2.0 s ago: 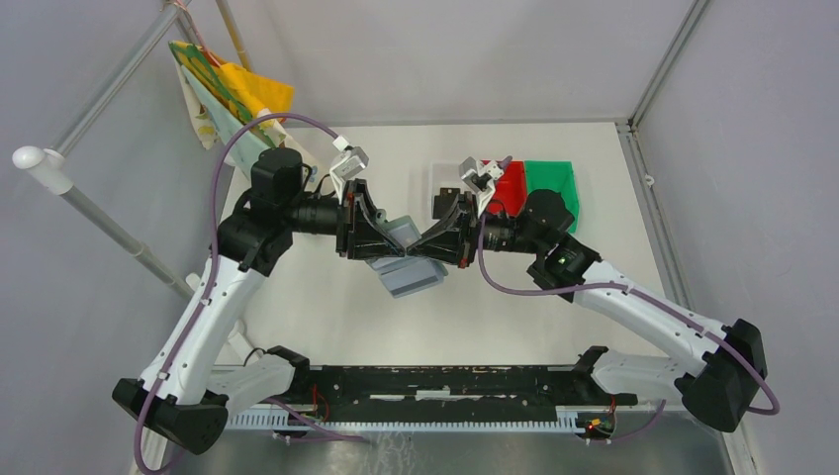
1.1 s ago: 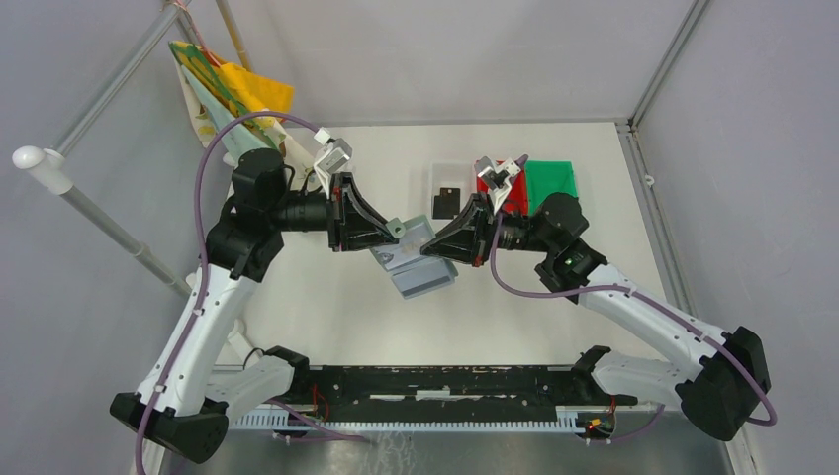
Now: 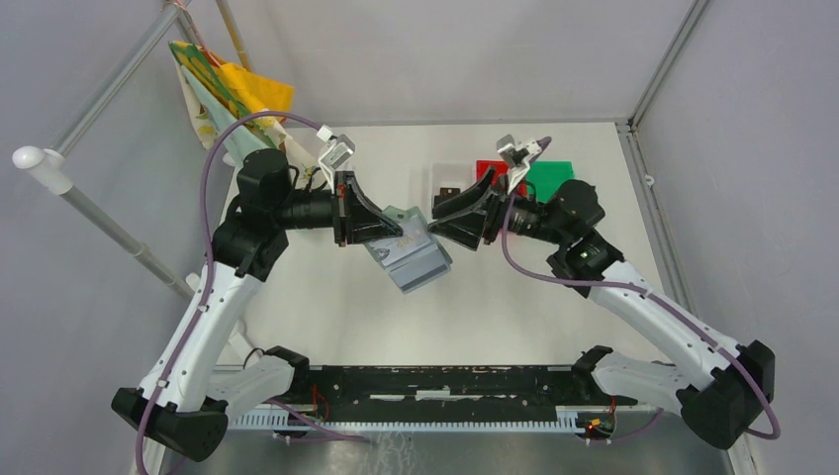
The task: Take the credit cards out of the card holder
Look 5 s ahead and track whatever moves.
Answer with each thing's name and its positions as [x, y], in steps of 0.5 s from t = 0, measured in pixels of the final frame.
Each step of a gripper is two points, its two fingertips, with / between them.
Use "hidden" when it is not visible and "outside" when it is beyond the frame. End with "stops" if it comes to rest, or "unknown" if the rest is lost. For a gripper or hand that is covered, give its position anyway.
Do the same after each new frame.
green card holder: [408, 248] [404, 231] [403, 226] [402, 223] [401, 214] [397, 205] [396, 208] [395, 217] [393, 219] [388, 214] [391, 223]
silver credit card: [400, 237] [398, 221] [397, 217] [397, 215] [397, 206] [392, 199] [392, 202] [391, 211] [391, 211] [386, 209] [388, 216]
robot's left gripper: [402, 229]/[402, 229] [399, 210]/[399, 210] [402, 204]/[402, 204] [403, 203]/[403, 203] [402, 195]/[402, 195] [396, 189]/[396, 189] [396, 192]/[397, 193] [396, 198]/[397, 199] [400, 204]/[400, 204] [392, 200]/[393, 201] [391, 202]/[392, 203]
robot's right gripper: [429, 225]/[433, 210] [430, 246]/[430, 237] [415, 240]/[413, 235] [411, 232]/[408, 229] [410, 222]/[406, 221] [403, 213]/[399, 213] [395, 211]/[395, 211] [398, 226]/[396, 225] [401, 231]/[396, 227] [386, 221]/[385, 220] [396, 232]/[396, 232]

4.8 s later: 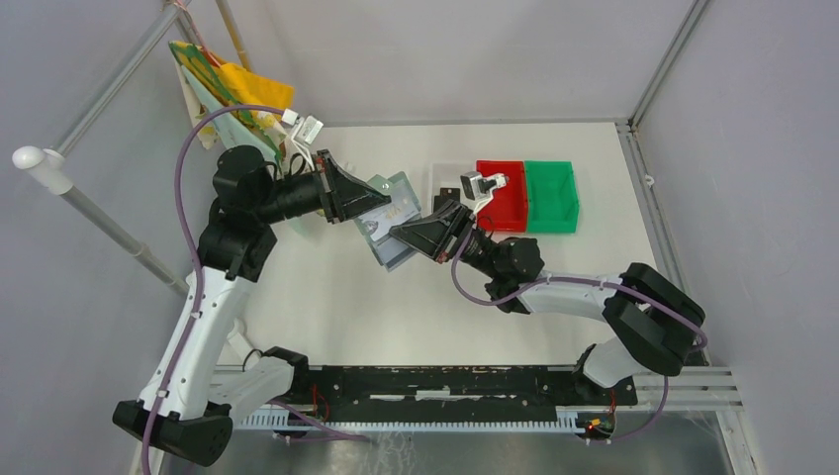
green card holder: [389, 220] [395, 229] [400, 236] [399, 232] [400, 232] [402, 231] [400, 226] [396, 221] [393, 221] [391, 230] [391, 234]
silver credit card: [387, 213] [391, 222] [395, 230] [395, 228] [397, 230] [400, 230] [418, 226] [445, 219] [474, 209] [505, 193] [496, 188]
robot's left gripper: [390, 196]/[391, 197] [395, 215]/[396, 215] [396, 222]/[397, 222] [395, 218]/[395, 219] [393, 216]/[394, 216] [392, 215]/[392, 215] [391, 211]/[391, 211] [385, 204]/[385, 204] [379, 207]/[379, 207] [379, 213]/[379, 213] [379, 217]/[379, 217]
robot's right gripper: [391, 227]/[391, 227] [405, 237]/[405, 237] [413, 240]/[408, 235] [405, 229]/[405, 229] [409, 231]/[409, 231] [412, 231]/[412, 231] [413, 231]/[412, 230] [427, 236]/[427, 236] [481, 173]/[481, 173] [509, 189]/[509, 189] [498, 181]/[498, 181]

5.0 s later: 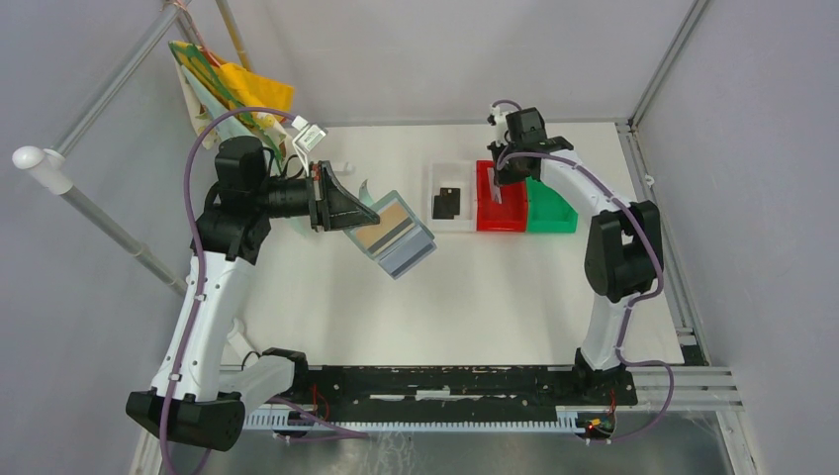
green card holder: [391, 234] [391, 236] [391, 236] [391, 239] [391, 242] [390, 247] [388, 253] [390, 260] stops
silver credit card: [496, 188] [477, 207] [484, 211] hidden hidden hidden hidden hidden hidden hidden hidden
robot's left gripper: [379, 217]/[379, 217] [379, 219]/[379, 219] [379, 219]/[379, 219] [379, 221]/[379, 221] [378, 225]/[378, 225] [376, 231]/[376, 231] [376, 235]/[376, 235] [376, 231]/[376, 234] [375, 228]/[375, 232] [375, 238]/[375, 239] [375, 241]/[375, 243]
robot's right gripper: [498, 182]/[498, 182] [481, 203]/[481, 203] [481, 188]/[502, 185] [446, 192]/[469, 171] [427, 254]/[431, 222] [414, 258]/[419, 223] [407, 251]/[406, 242] [408, 252]/[408, 252] stops

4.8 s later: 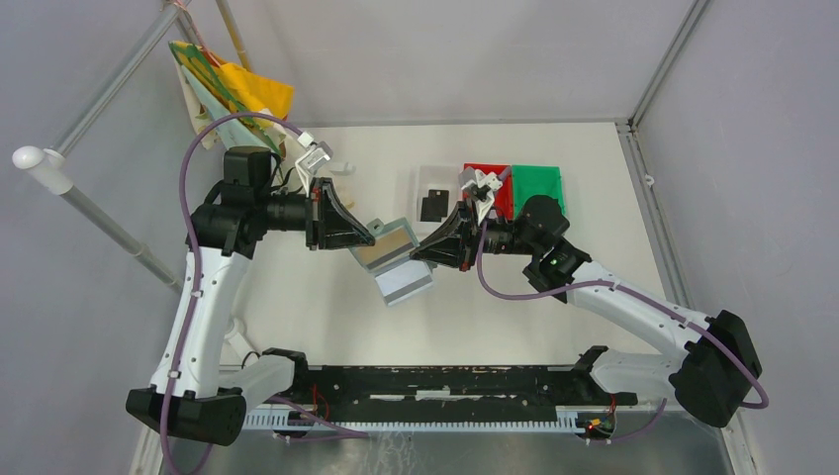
robot's right gripper: [411, 251]/[411, 251] [410, 249]/[410, 249] [409, 251]/[409, 251] [408, 254]/[407, 253] [404, 257]/[402, 234] [400, 251]/[400, 248] [398, 249]/[398, 249] [399, 251]/[399, 251] [397, 252]/[397, 252] [398, 252]/[398, 251] [407, 247]/[411, 230]

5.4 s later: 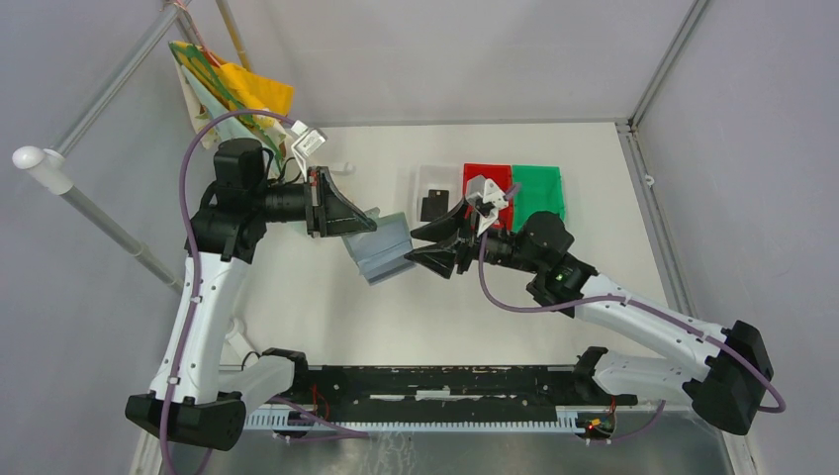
green card holder: [380, 248] [383, 243] [383, 241] [382, 239] [381, 235] [379, 235] [375, 238] [387, 242] [385, 240] [380, 234] [381, 229]
robot's left gripper: [376, 225]/[376, 225] [377, 215]/[377, 215] [377, 210]/[377, 210] [375, 209]/[375, 209] [375, 207]/[375, 207] [374, 209]/[374, 209] [373, 214]/[373, 214] [362, 218]/[366, 245] [364, 223]/[367, 251] [368, 231]/[370, 241] [367, 232]/[369, 251]
robot's right gripper: [405, 253]/[410, 233] [404, 257]/[411, 235] [398, 266]/[407, 237] [416, 296]/[419, 253] [407, 267]/[417, 225] [399, 251]/[410, 208] [385, 246]/[384, 237] [397, 239]/[397, 229] [392, 239]/[391, 231] [386, 236]/[386, 229] [387, 229]/[387, 222]

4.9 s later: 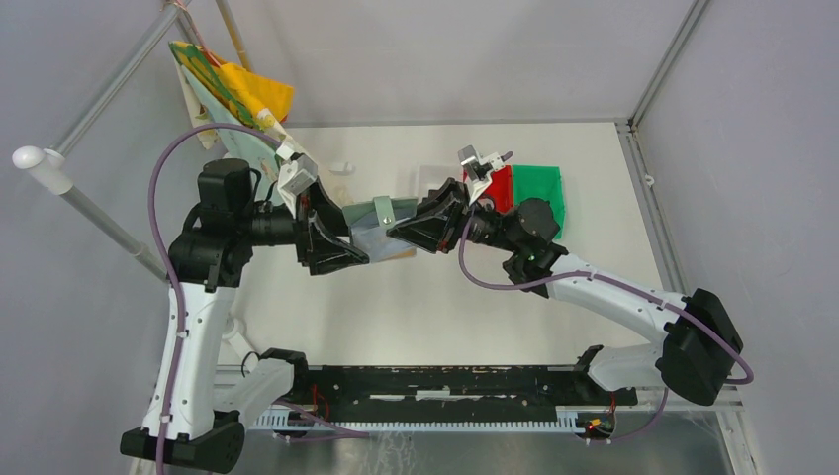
green card holder: [381, 230] [381, 227] [393, 214] [392, 205] [392, 204] [392, 207] stops
robot's left gripper: [367, 231]/[369, 256] [371, 229]/[372, 235] [375, 211]/[376, 215] [374, 202]/[374, 205] stops
robot's right gripper: [388, 227]/[388, 221] [386, 229]/[386, 221] [418, 261]/[413, 236] [419, 251]/[411, 230] [406, 247]/[398, 232] [406, 249]/[396, 236] [404, 255]/[392, 241] [402, 252]/[392, 241] [401, 245]/[396, 239] [406, 229]/[403, 226] [407, 221]/[403, 219]

